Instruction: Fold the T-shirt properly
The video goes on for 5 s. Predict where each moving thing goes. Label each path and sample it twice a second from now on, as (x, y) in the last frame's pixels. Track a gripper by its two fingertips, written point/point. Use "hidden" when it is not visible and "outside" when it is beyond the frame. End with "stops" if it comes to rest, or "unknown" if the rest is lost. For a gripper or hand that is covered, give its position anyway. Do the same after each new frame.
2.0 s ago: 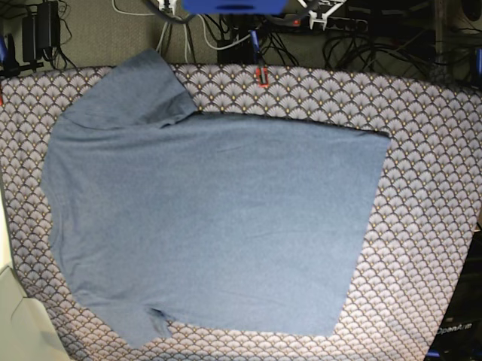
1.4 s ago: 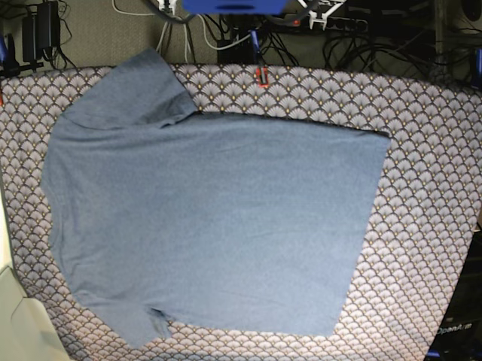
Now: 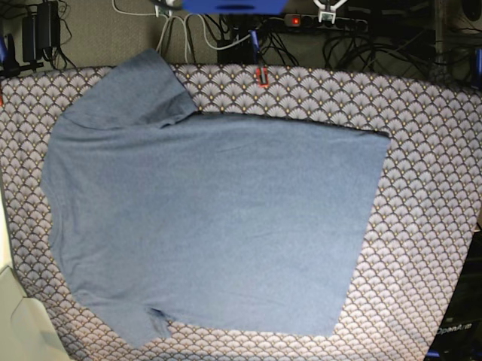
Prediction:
robot's left gripper: outside (341, 8)/(341, 8) (376, 54)/(376, 54) (399, 89)/(376, 87) (398, 100)/(375, 100) (398, 106)/(376, 106) (399, 108)/(376, 109) (400, 124)/(378, 125) (396, 125)/(374, 127) stops
robot's right gripper: outside outside (97, 31)/(95, 32) (94, 92)/(73, 93) (90, 107)/(71, 105) (90, 104)/(72, 101) (83, 118)/(66, 116) (73, 116)/(71, 115) (79, 110)/(74, 109) (100, 101)/(82, 99) (105, 81)/(88, 78)

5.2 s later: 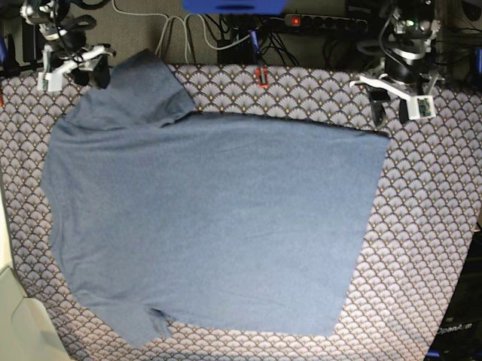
blue T-shirt: (204, 211) (204, 211) (204, 211) (204, 211) (204, 211) (204, 211) (204, 211) (204, 212) (204, 214) (205, 235) (204, 250)
robot's left gripper: (396, 122)/(374, 124) (416, 121)/(395, 124) (415, 131)/(394, 135) (403, 138)/(381, 146) (395, 142)/(372, 149) (394, 140)/(372, 148) (383, 143)/(382, 144) (386, 148)/(384, 148) (387, 153)/(385, 153) (381, 177)/(380, 178) (397, 209)/(395, 210)
robot's right gripper: (111, 80)/(94, 78) (128, 77)/(116, 76) (128, 75)/(127, 75) (129, 75)/(127, 75) (129, 75)/(128, 75) (129, 75)/(128, 75) (128, 76)/(126, 76) (116, 86)/(114, 86) (102, 128)/(100, 128) (81, 178)/(79, 178) (89, 203)/(87, 204)

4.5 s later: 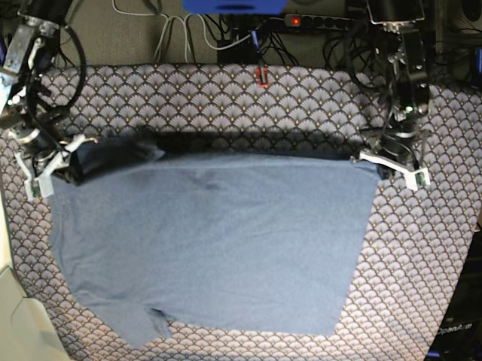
blue T-shirt: (205, 235) (204, 250) (204, 254) (203, 255) (202, 257) (202, 259) (201, 261) (202, 262) stops
robot's left gripper: (381, 177)/(380, 178) (397, 209)/(395, 210) (386, 220)/(384, 220) (385, 212)/(383, 212) (374, 235)/(373, 235) (371, 249)/(369, 249) (375, 250)/(373, 251) (377, 262)/(375, 263) (363, 268)/(362, 268) (371, 282)/(370, 283) (372, 287)/(370, 288)
robot's right gripper: (81, 178)/(79, 178) (89, 203)/(87, 204) (79, 226)/(77, 226) (83, 212)/(82, 213) (75, 218)/(73, 218) (72, 235)/(70, 236) (78, 252)/(76, 252) (82, 265)/(81, 266) (84, 269)/(82, 269) (91, 269)/(89, 270) (90, 275)/(89, 275)

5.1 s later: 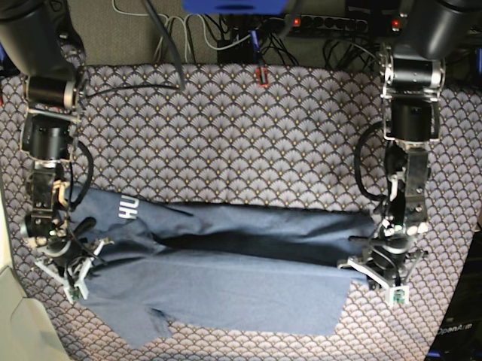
robot's left gripper: (372, 287)/(370, 288) (378, 286)/(363, 287) (369, 230)/(354, 233) (379, 227)/(365, 231) (387, 228)/(357, 236) (379, 230)/(350, 237) (373, 230)/(345, 236) (359, 229)/(357, 229) (359, 229)/(357, 229) (360, 228)/(358, 229) (360, 225)/(358, 225)
robot's right gripper: (91, 272)/(89, 273) (97, 269)/(80, 274) (90, 242)/(71, 249) (88, 229)/(69, 236) (88, 224)/(69, 231) (81, 225)/(62, 232) (67, 217)/(48, 222) (61, 199)/(42, 203) (60, 187)/(42, 190) (57, 188)/(45, 190) (53, 187)/(52, 187)

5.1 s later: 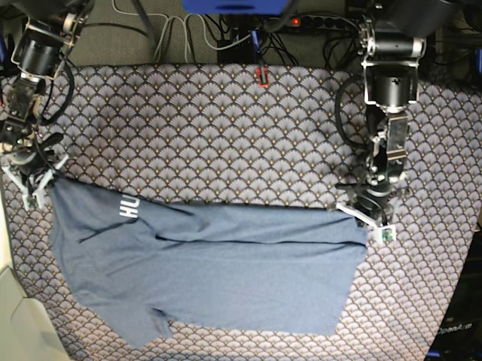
blue T-shirt: (200, 264) (209, 256) (210, 255) (210, 255) (210, 255) (210, 254) (212, 249) (217, 234) (222, 219) (226, 206) (226, 206)
robot's left gripper: (360, 224)/(358, 224) (370, 208)/(368, 208) (373, 205)/(371, 205) (373, 205)/(371, 206) (372, 205)/(370, 206) (372, 206)/(371, 206) (372, 195)/(370, 195) (379, 190)/(377, 190) (402, 169)/(400, 169) (402, 156)/(400, 156) (402, 158)/(400, 158)
robot's right gripper: (54, 184)/(52, 184) (52, 169)/(51, 169) (52, 162)/(51, 162) (59, 181)/(41, 185) (66, 186)/(48, 189) (58, 185)/(57, 185) (58, 162)/(56, 162) (57, 139)/(55, 139) (49, 124)/(47, 125) (51, 123)/(49, 123) (66, 118)/(49, 123)

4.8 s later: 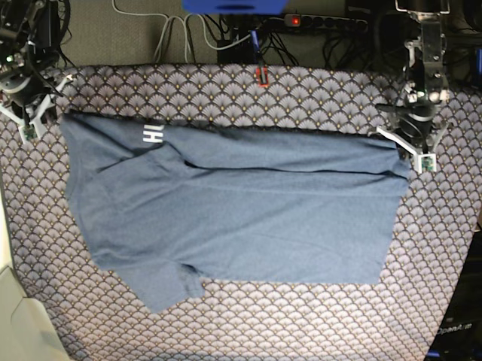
blue T-shirt: (226, 206) (226, 206) (226, 206) (226, 206) (226, 205) (227, 198) (228, 187) (229, 178) (230, 172) stops
robot's left gripper: (402, 158)/(400, 158) (402, 160)/(400, 160) (402, 162)/(400, 163) (402, 162)/(400, 162) (401, 156)/(399, 156) (400, 143)/(398, 143) (406, 132)/(405, 132) (409, 123)/(407, 123) (408, 115)/(406, 114) (416, 108)/(399, 107) (415, 107)/(399, 107)
robot's right gripper: (55, 116)/(48, 119) (74, 121)/(55, 127) (82, 120)/(64, 126) (79, 119)/(68, 123) (80, 115)/(78, 116) (79, 106)/(77, 107) (66, 93)/(64, 94) (67, 85)/(65, 85) (66, 79)/(64, 80) (72, 76)/(57, 82) (72, 77)/(57, 82)

